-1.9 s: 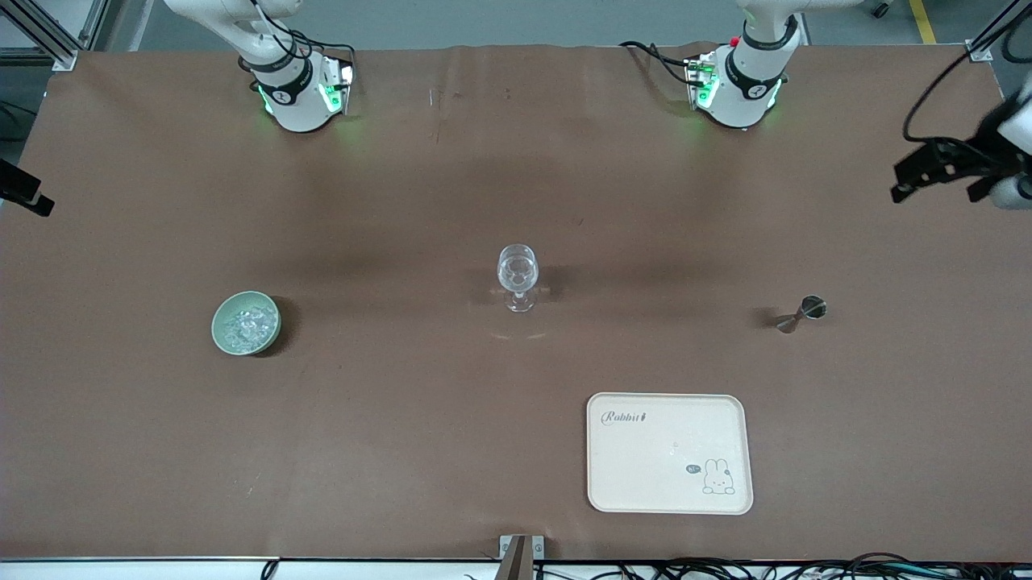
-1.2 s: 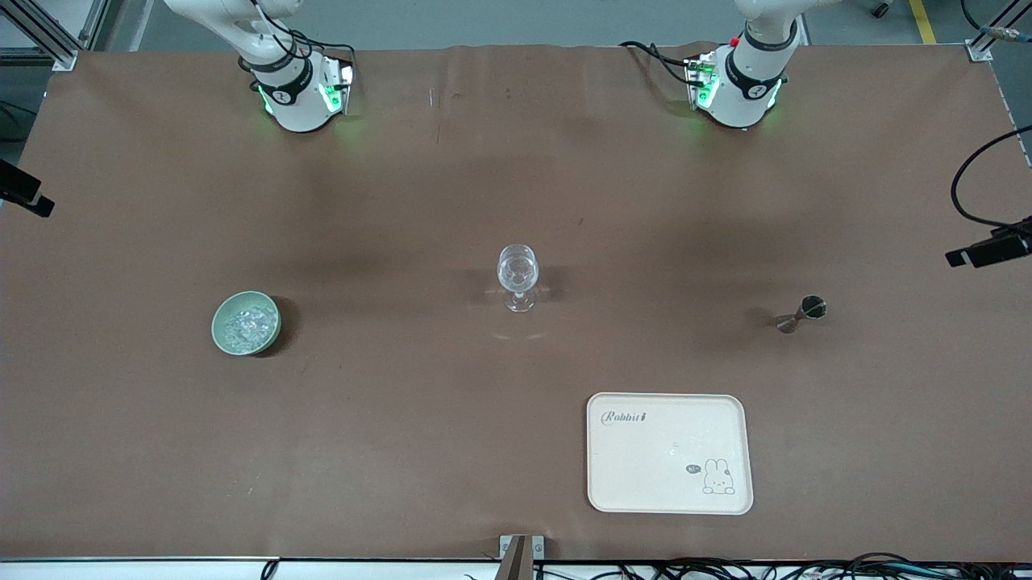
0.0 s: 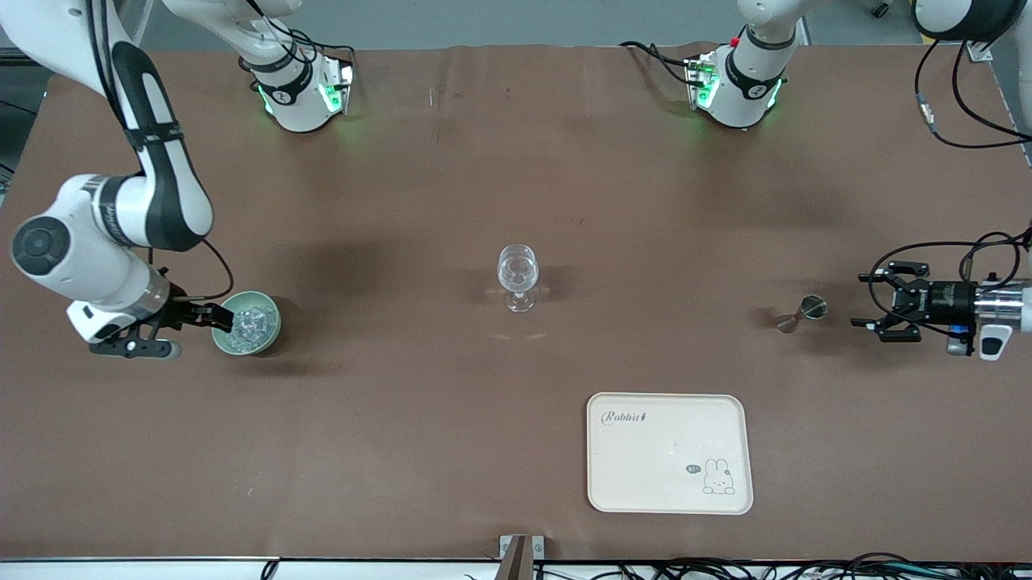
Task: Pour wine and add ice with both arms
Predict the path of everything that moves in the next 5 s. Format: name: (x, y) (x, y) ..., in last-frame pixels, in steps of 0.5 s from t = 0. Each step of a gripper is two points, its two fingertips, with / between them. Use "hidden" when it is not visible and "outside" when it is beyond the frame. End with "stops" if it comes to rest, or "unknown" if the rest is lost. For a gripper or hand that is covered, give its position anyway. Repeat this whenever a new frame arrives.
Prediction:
metal jigger: (801, 314) (801, 314) (801, 314) (801, 314) (801, 314) (801, 314) (801, 314) (800, 315) (792, 318) (784, 320) (760, 324)
robot's left gripper: (852, 320)/(858, 280) (830, 328)/(833, 288) (818, 333)/(818, 295) (806, 336)/(805, 300) (795, 332)/(796, 299) (788, 327)/(788, 301) (787, 322)/(787, 305) (788, 322)/(789, 306) (789, 319)/(789, 310) (787, 323)/(787, 314) (750, 329)/(751, 320)
robot's right gripper: (178, 325)/(225, 327) (202, 328)/(244, 330) (221, 326)/(254, 327) (228, 322)/(257, 323) (232, 322)/(258, 322) (238, 322)/(254, 322) (241, 322)/(252, 322) (225, 321)/(237, 322) (106, 283)/(120, 285) (11, 214)/(29, 217) (20, 220)/(38, 222)

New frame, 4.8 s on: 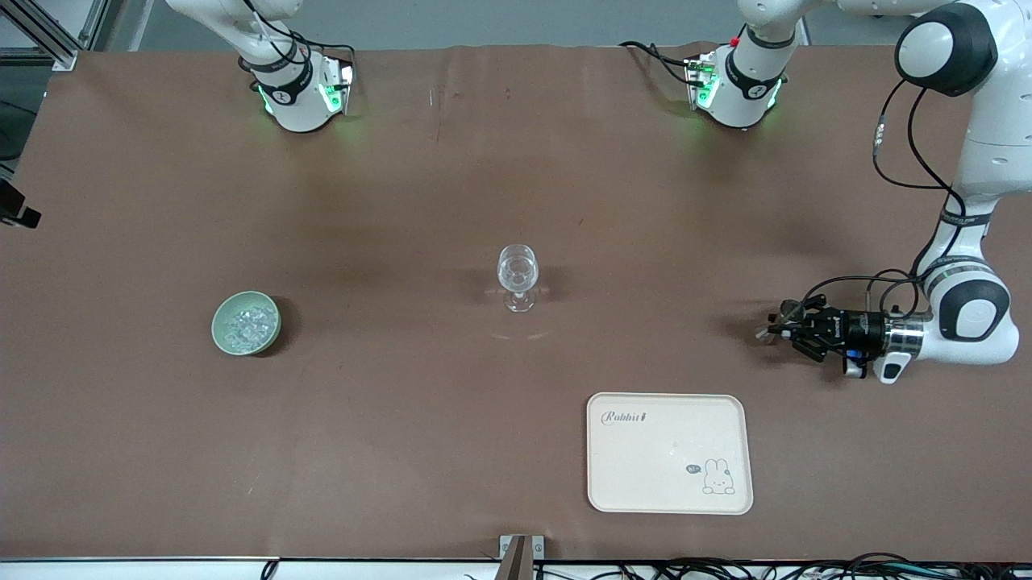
metal jigger: (779, 322) (728, 326) (675, 322) (626, 304) (589, 279) (556, 253) (540, 242) (531, 239) (535, 246) (550, 263) (564, 280)
robot's left gripper: (768, 328)/(768, 319) (715, 333)/(716, 323) (662, 336)/(664, 325) (616, 314)/(619, 303) (579, 281)/(582, 271) (552, 261)/(555, 250) (547, 256)/(550, 245) (544, 252)/(546, 241) (540, 255)/(542, 244) (542, 268)/(545, 258) (565, 296)/(567, 285)
robot's right gripper: (18, 219)/(36, 221) (20, 220)/(38, 222) (27, 221)/(45, 223) (25, 220)/(43, 222) (27, 219)/(45, 221) (29, 220)/(47, 222) (29, 220)/(47, 222) (29, 220)/(47, 222) (29, 220)/(47, 221) (29, 220)/(47, 221) (83, 215)/(101, 216)

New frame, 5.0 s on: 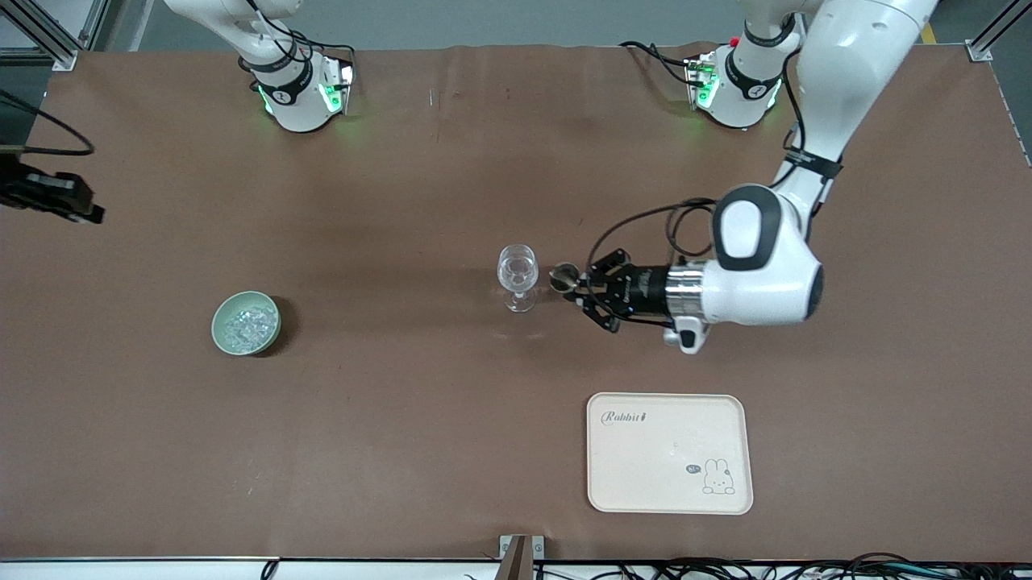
metal jigger: (564, 280) (652, 357) (702, 399) (719, 420) (719, 433) stops
clear ice cube: hidden hidden hidden hidden (529, 250) (531, 253) (531, 256) (531, 256) (531, 257) (527, 262) (521, 269)
robot's left gripper: (566, 297)/(568, 286) (649, 373)/(648, 361) (694, 414)/(691, 402) (710, 434)/(706, 423) (709, 447)/(704, 436) (710, 450)/(704, 439) (728, 464)/(708, 427) (777, 425)/(766, 379) (820, 390)/(831, 349) (874, 356)/(906, 328) (912, 312)/(969, 296)
robot's right gripper: (86, 215)/(104, 216) (264, 193)/(281, 195) (415, 213)/(430, 216) (481, 223)/(494, 226) (504, 242)/(516, 246) (508, 244)/(521, 248) (510, 249)/(523, 253) (511, 250)/(523, 254) (511, 251)/(523, 255) (502, 248)/(532, 258) (487, 252)/(534, 267)

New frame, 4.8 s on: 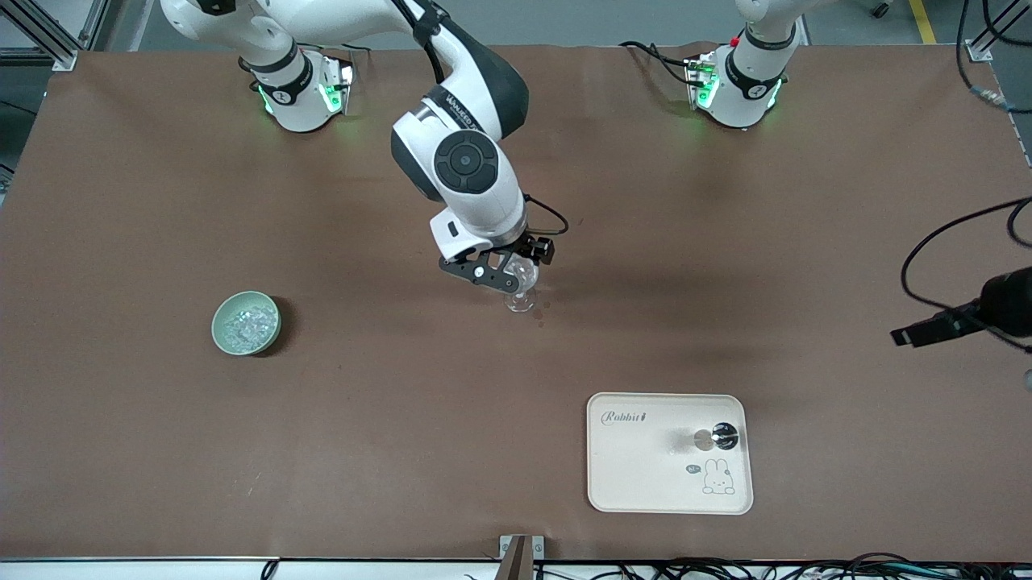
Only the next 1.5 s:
robot's left gripper: (895, 339)/(941, 320) (886, 261)/(955, 249) (855, 200)/(926, 194) (863, 185)/(933, 183)
robot's right gripper: (497, 247)/(536, 259) (443, 269)/(496, 285) (271, 279)/(329, 303) (76, 233)/(147, 254)

